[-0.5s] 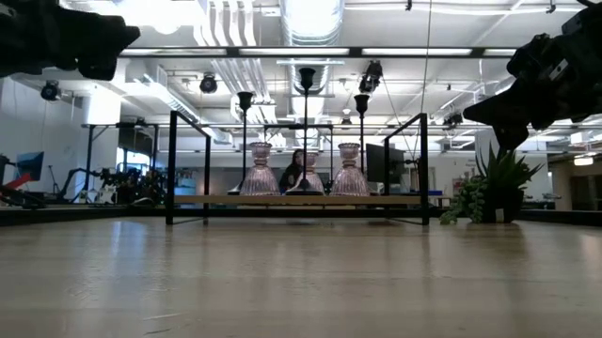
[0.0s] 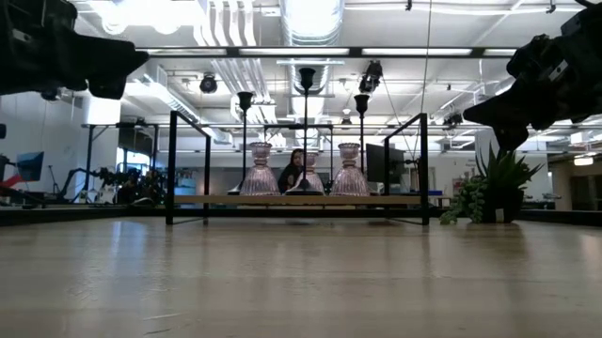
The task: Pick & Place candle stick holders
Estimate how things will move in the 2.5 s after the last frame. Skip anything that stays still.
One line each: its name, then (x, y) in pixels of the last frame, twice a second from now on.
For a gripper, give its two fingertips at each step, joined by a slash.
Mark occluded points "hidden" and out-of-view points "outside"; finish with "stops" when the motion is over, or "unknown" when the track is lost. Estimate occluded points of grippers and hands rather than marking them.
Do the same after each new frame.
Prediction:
robot's left gripper: (143, 60)/(131, 55) (142, 83)/(128, 79) stops

